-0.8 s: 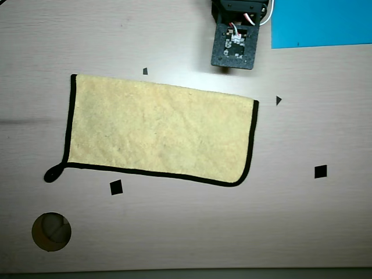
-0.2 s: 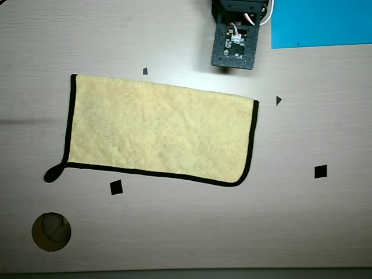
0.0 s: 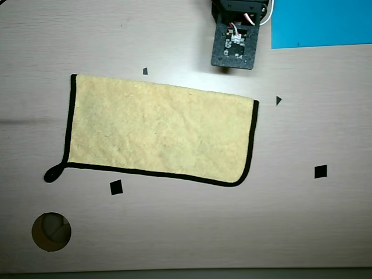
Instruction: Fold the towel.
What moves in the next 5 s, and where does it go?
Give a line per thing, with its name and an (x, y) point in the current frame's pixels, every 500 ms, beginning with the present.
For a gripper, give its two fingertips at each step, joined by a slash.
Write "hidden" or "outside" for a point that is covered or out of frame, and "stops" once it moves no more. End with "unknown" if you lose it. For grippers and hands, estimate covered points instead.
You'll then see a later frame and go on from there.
gripper: (226, 32)/(226, 32) (226, 32)/(226, 32) (226, 32)/(226, 32) (223, 32)/(223, 32) (212, 37)/(212, 37) (161, 55)/(157, 66) (124, 71)/(111, 86) (110, 83)/(97, 98) (102, 93)/(101, 94) (99, 106)/(99, 106) (120, 117)/(120, 117)

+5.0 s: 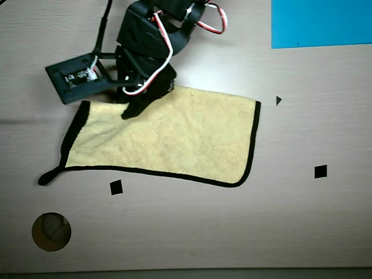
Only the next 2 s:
yellow towel with black trim: (164, 135) (183, 140) (200, 143) (203, 141) (207, 139)
gripper: (120, 117)/(120, 117) (174, 123)/(174, 123) (209, 132)/(209, 132) (204, 113)/(204, 113) (214, 120)/(214, 120)

